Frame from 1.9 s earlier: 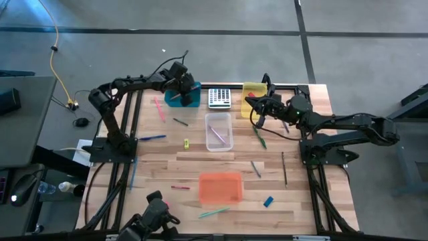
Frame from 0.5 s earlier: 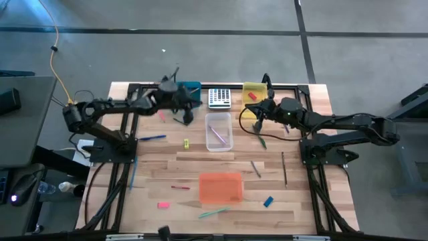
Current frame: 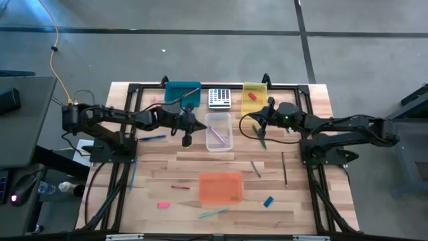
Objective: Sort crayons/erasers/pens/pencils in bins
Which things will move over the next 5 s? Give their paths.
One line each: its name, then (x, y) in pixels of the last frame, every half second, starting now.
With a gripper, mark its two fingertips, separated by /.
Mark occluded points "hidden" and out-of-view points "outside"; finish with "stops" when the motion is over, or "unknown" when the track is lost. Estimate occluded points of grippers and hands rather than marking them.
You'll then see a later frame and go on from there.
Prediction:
magenta crayon: (181, 187) (181, 187) (181, 187) (181, 187) (181, 187) (183, 185) (197, 180) (217, 178) (220, 182) (223, 185) (225, 187)
robot's left gripper: (207, 128)/(207, 128) (190, 134)/(190, 134) (181, 163)/(181, 164) (176, 184)/(177, 189) (178, 186)/(178, 189) (179, 187)/(180, 187) (195, 180)/(195, 180) (219, 177)/(219, 177) (226, 186)/(226, 186) (223, 185)/(223, 185) (222, 186)/(222, 189)

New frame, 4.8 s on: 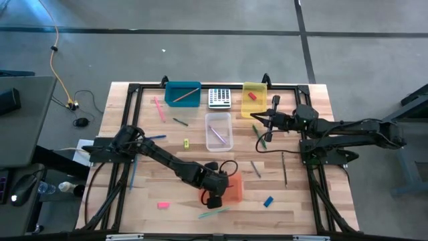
robot's left gripper: (222, 187)/(222, 188) (222, 185)/(222, 188) (218, 177)/(218, 177) (212, 165)/(212, 165) (203, 146)/(203, 146) (194, 126)/(194, 126) stops
robot's right gripper: (250, 115)/(250, 115) (250, 115)/(250, 115) (250, 115)/(250, 115) (247, 111)/(247, 111) (248, 116)/(248, 116) (263, 125)/(263, 125) (279, 149)/(279, 149) (279, 170)/(282, 169) (265, 180)/(272, 178) (269, 203)/(272, 197) (269, 207)/(267, 199)

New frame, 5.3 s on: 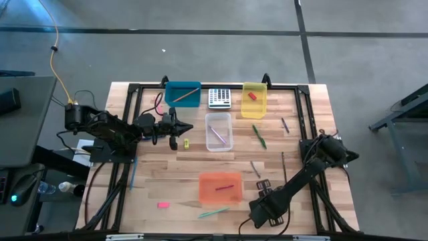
robot's left gripper: (193, 126)/(193, 126) (193, 126)/(193, 126) (193, 126)/(193, 126) (193, 126)/(193, 126) (193, 126)/(193, 126) (193, 127)/(193, 127) (193, 126)/(193, 126) (193, 126)/(193, 126) (198, 128)/(198, 128) (198, 147)/(198, 147) (153, 167)/(153, 167)
robot's right gripper: (269, 206)/(266, 199) (269, 199)/(268, 199) (254, 161)/(254, 161) (250, 104)/(250, 104) (251, 102)/(251, 102) (250, 100)/(253, 98) (249, 99)/(252, 96) (249, 99)/(252, 95) (249, 97)/(249, 97) (258, 105)/(258, 105) (257, 107)/(257, 107)

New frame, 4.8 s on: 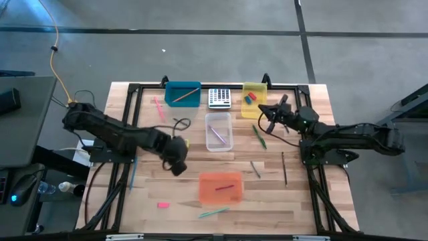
light blue pencil: (134, 173) (134, 173) (134, 173) (135, 174) (139, 176) (147, 179) (151, 178) (152, 178) (153, 178) (155, 178) (160, 175)
robot's left gripper: (176, 160)/(176, 160) (137, 172)/(137, 172) (132, 170)/(132, 170) (132, 171)/(132, 171) (138, 173)/(138, 173) (151, 174)/(151, 174) (159, 170)/(159, 170) (156, 177)/(158, 180) (154, 176)/(157, 179) (156, 176)/(156, 177) (163, 174)/(163, 174)

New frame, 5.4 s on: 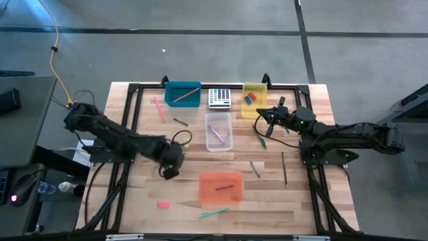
robot's left gripper: (171, 159)/(171, 159) (183, 115)/(183, 115) (186, 91)/(186, 92) (184, 92)/(184, 93) (183, 93)/(183, 93) (183, 92)/(184, 94) (187, 90)/(187, 90) (183, 118)/(183, 118) (183, 126)/(182, 129) (184, 120)/(183, 125) (182, 125)/(181, 127)

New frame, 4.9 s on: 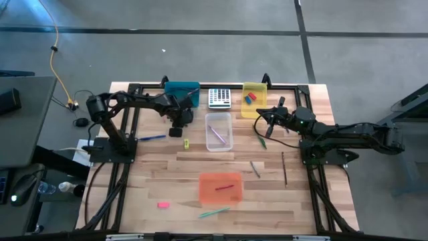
dark green crayon: (180, 123) hidden (184, 143) (192, 162) (207, 178) hidden hidden hidden hidden hidden (218, 181)
robot's left gripper: (182, 124)/(181, 126) (181, 128)/(181, 129) (184, 136)/(184, 136) (196, 163)/(196, 164) (207, 178)/(207, 179) (220, 182)/(220, 183) (224, 183)/(224, 184) (223, 176)/(223, 178) (228, 178)/(228, 178) (223, 160)/(223, 160) (211, 134)/(211, 134)
robot's right gripper: (256, 110)/(256, 110) (256, 110)/(256, 110) (256, 110)/(256, 110) (256, 110)/(256, 110) (256, 110)/(256, 110) (254, 116)/(254, 116) (251, 130)/(251, 130) (253, 140)/(253, 140) (255, 143)/(255, 143) (255, 141)/(255, 141) (253, 132)/(253, 132)

